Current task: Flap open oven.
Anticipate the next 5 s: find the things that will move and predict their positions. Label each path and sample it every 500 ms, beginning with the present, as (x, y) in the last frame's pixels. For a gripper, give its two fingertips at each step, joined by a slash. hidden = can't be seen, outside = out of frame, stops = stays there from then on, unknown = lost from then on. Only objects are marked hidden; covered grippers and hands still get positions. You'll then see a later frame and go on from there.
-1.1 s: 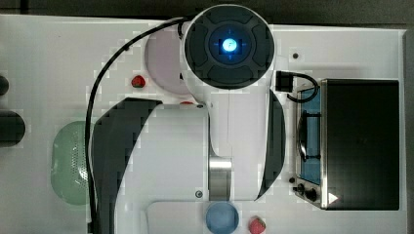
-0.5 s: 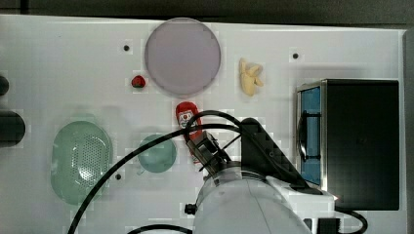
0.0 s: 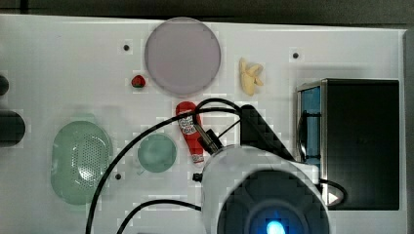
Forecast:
blue oven door with black handle: (309, 135) (309, 135) (309, 135) (309, 135) (309, 135) (309, 135) (309, 135) (308, 135) (294, 135) (279, 134) (274, 134)
gripper: (233, 172)/(219, 154) (246, 171)/(237, 159) (296, 158)/(283, 150) (335, 152)/(322, 148) (335, 145)/(323, 143) (322, 149)/(311, 148) (322, 145)/(311, 144) (313, 142)/(302, 142) (287, 135)/(277, 136) (259, 134)/(250, 135) (250, 139)/(243, 139)

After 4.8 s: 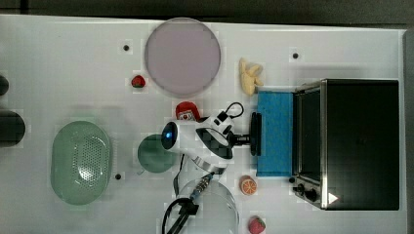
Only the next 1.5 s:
gripper: (251, 142)/(243, 142) (242, 137)/(235, 136) (229, 121)/(222, 115) (226, 128)/(218, 118)

